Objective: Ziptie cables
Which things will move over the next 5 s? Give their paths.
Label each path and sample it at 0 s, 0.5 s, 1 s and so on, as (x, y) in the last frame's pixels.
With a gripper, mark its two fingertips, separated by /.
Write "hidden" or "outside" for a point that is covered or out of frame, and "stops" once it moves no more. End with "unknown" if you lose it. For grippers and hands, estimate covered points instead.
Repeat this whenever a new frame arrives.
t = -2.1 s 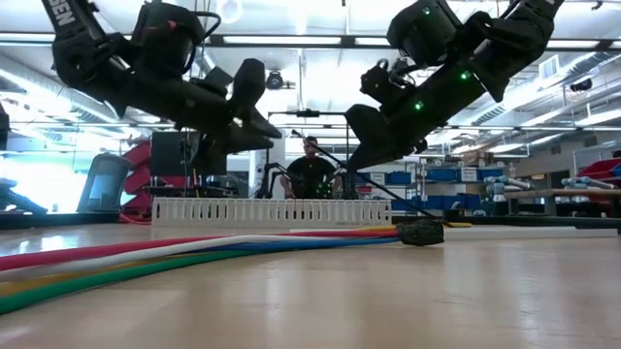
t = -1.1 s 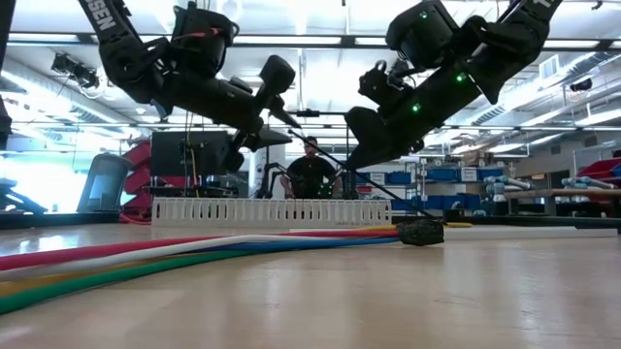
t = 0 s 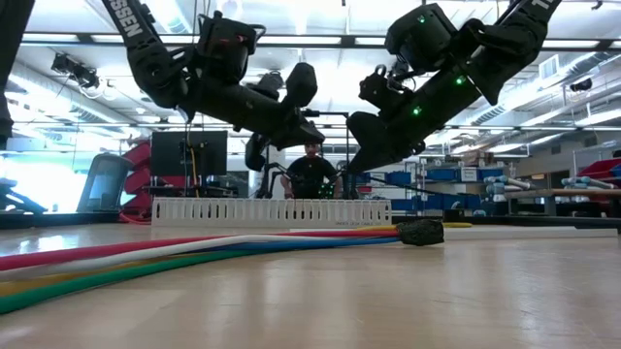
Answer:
black zip tie: (366, 178) (343, 197) (327, 202) (319, 197) (310, 195) (302, 193) (303, 192) (303, 186) (296, 174) (288, 154) (287, 153)
robot's left gripper: (324, 138)/(325, 137) (330, 144)/(330, 144) (318, 151)/(318, 151) (314, 149)/(314, 149) (314, 148)/(314, 148) (309, 158)/(309, 158) (311, 151)/(311, 151) (311, 150)/(311, 149) (304, 164)/(304, 164) (301, 168)/(301, 168) (300, 169)/(300, 169)
robot's right gripper: (348, 169)/(348, 169) (339, 169)/(344, 169) (348, 169)/(349, 165) (329, 165)/(327, 157) (311, 185)/(307, 176) (308, 191)/(304, 181) (301, 197)/(296, 187) (297, 191)/(297, 191) (284, 161)/(284, 161) (271, 143)/(271, 143) (268, 135)/(268, 135)

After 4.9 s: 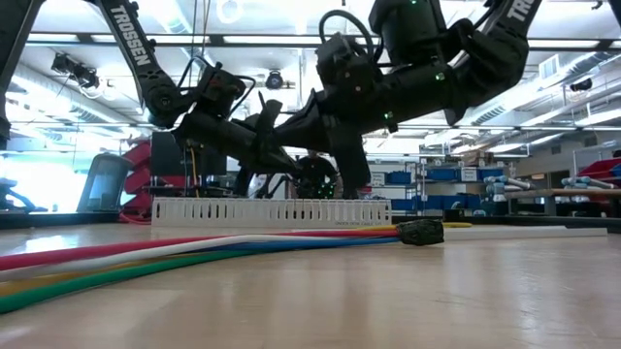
black zip tie: (284, 150) (297, 160) (305, 164) (308, 163) stops
robot's left gripper: (300, 169)/(300, 169) (313, 156)/(313, 156) (308, 151)/(308, 151) (313, 148)/(313, 148) (313, 145)/(313, 145) (315, 139)/(315, 139) stops
robot's right gripper: (268, 135)/(268, 135) (275, 138)/(275, 138) (296, 140)/(296, 140) (303, 145)/(303, 145) (310, 141)/(310, 141) (310, 140)/(310, 140) (310, 136)/(310, 136) (311, 138)/(311, 138) (310, 136)/(310, 136) (310, 136)/(310, 136) (310, 130)/(310, 130)

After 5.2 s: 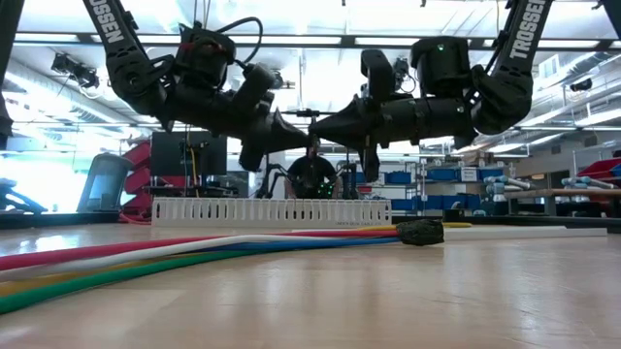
black zip tie: (311, 160) (311, 163) (310, 166) (308, 166) (304, 169) (300, 173) (300, 174) (300, 172) (301, 166) (305, 161) (307, 159)
robot's left gripper: (314, 143)/(314, 143) (316, 145)/(316, 145) (314, 150)/(314, 150) (315, 148)/(315, 148) (315, 148)/(315, 148) (309, 165)/(309, 165) (311, 162)/(311, 162) (313, 157)/(313, 157) (308, 170)/(308, 170) (304, 176)/(304, 176) (304, 178)/(304, 178)
robot's right gripper: (309, 126)/(309, 126) (311, 132)/(311, 132) (312, 131)/(312, 131) (312, 125)/(312, 133) (317, 135)/(316, 147) (318, 130)/(318, 141) (309, 117)/(308, 129) (302, 121)/(302, 121) (312, 133)/(312, 133) (316, 129)/(316, 129) (325, 121)/(323, 131)

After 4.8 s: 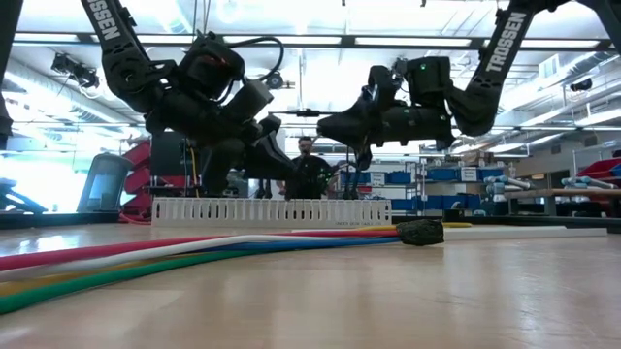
black zip tie: (308, 161) (305, 156) (260, 138) (241, 128) (235, 109) (235, 111) (235, 116) (240, 116) (255, 126) (275, 136) (298, 149)
bundle of coloured cables: (199, 251) (199, 251) (199, 251) (199, 251) (199, 251) (199, 251) (197, 251) (162, 228) (140, 229) (140, 233) (131, 254)
robot's left gripper: (304, 177)/(304, 177) (303, 177)/(303, 177) (260, 146)/(260, 146) (250, 138)/(250, 138) (244, 121)/(244, 121) (244, 124)/(244, 124) (241, 133)/(241, 133) (245, 131)/(245, 131) (264, 126)/(264, 126) (283, 142)/(283, 142) (302, 149)/(302, 149)
robot's right gripper: (319, 122)/(318, 127) (342, 133)/(340, 144) (388, 124)/(385, 134) (446, 123)/(443, 131) (471, 146)/(469, 151) (462, 214)/(460, 213) (419, 239)/(418, 238) (376, 180)/(376, 180) (312, 155)/(312, 155) (300, 146)/(300, 146) (303, 153)/(303, 154)

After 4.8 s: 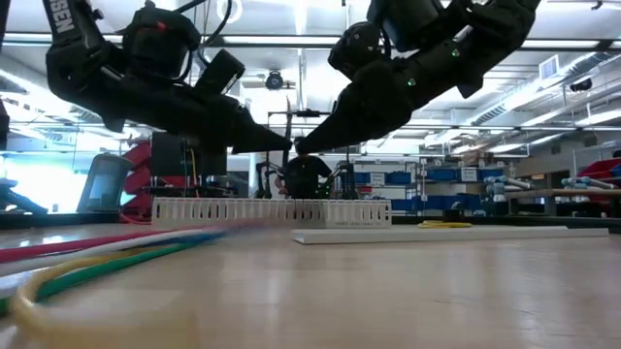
black zip tie: (286, 140) (315, 164) (320, 160) (324, 156) (327, 156) (330, 157) (331, 185) (332, 221) (332, 228) stops
bundle of coloured cables: (129, 254) (134, 254) (134, 254) (134, 254) (134, 254) (134, 254) (134, 254) (134, 254) (134, 254) (142, 256) (136, 254)
white plastic duct cover: (447, 235) (447, 235) (447, 235) (447, 235) (447, 235) (447, 235) (447, 235) (447, 235) (447, 235) (440, 236) (435, 238)
robot's left gripper: (293, 145)/(293, 145) (318, 161)/(318, 161) (326, 171)/(326, 171) (326, 169)/(326, 169) (330, 155)/(331, 155) (327, 170)/(331, 170) (295, 153)/(297, 150) (283, 192)/(285, 188) (277, 217)/(278, 215) (277, 244)/(277, 244) (248, 228)/(248, 228)
robot's right gripper: (300, 147)/(300, 148) (339, 189)/(338, 186) (344, 177)/(342, 178) (325, 157)/(324, 159) (325, 159)/(325, 159) (335, 172)/(335, 172) (339, 177)/(339, 177) (369, 203)/(369, 203) (368, 202)/(368, 202) (349, 188)/(348, 187) (334, 210)/(332, 207)

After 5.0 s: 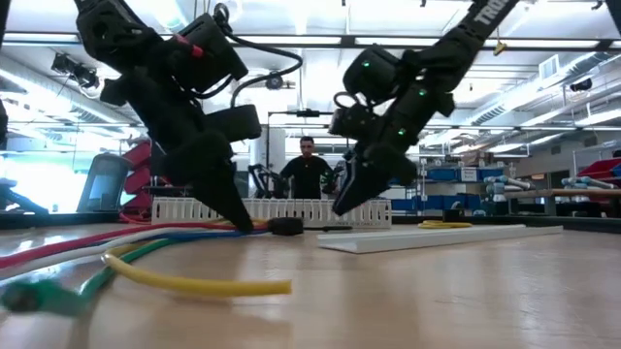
black zip tie: (330, 229) (330, 229) (320, 192) (312, 177) (305, 163) (303, 155) (305, 155) (307, 155) (310, 155) (315, 148) (316, 147)
bundle of coloured cables: (136, 254) (138, 254) (144, 247) (155, 243) (167, 239) (175, 237) (176, 237) (177, 238) (179, 238) (184, 234) (186, 235)
robot's left gripper: (248, 228)/(248, 228) (251, 226)/(251, 226) (259, 218)/(260, 218) (284, 190)/(285, 190) (302, 168)/(303, 168) (299, 175)/(299, 175) (303, 169)/(303, 169) (284, 193)/(284, 193) (300, 176)/(300, 176) (307, 165)/(308, 165) (307, 165)/(309, 163)
robot's right gripper: (334, 210)/(332, 207) (340, 246)/(339, 245) (317, 179)/(317, 179) (308, 156)/(308, 156) (306, 156)/(307, 159) (302, 123)/(301, 137) (310, 135)/(308, 149) (334, 145)/(332, 155) (339, 160)/(337, 166) (337, 163)/(337, 163) (332, 156)/(332, 157)

